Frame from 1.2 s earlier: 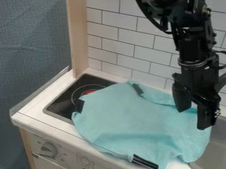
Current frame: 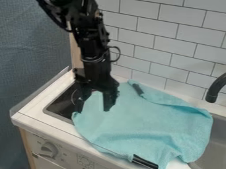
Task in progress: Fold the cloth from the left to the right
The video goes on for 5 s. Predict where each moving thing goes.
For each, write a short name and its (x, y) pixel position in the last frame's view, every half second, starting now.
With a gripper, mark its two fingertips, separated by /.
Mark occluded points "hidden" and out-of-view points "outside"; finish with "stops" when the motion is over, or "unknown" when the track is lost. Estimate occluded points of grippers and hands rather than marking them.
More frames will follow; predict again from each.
light blue cloth: (144, 123) (144, 123) (144, 123) (144, 123) (144, 123) (131, 120) (112, 114) (115, 113) (127, 117) (138, 118) (147, 117)
black robot gripper: (85, 99)/(107, 110) (73, 106)/(94, 112) (70, 111)/(91, 115) (68, 111)/(87, 117) (76, 110)/(87, 114) (69, 106)/(74, 109) (49, 102)/(55, 105) (56, 86)/(63, 90) (100, 84)/(106, 88) (145, 96)/(152, 101) (169, 120)/(176, 124)

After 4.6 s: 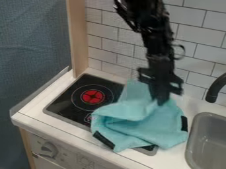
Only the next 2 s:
light blue cloth: (141, 118) (148, 117) (150, 117) stops
black robot gripper: (154, 100)/(161, 104) (173, 125)/(180, 129) (177, 130)/(189, 138) (175, 129)/(194, 142) (176, 120)/(197, 134)

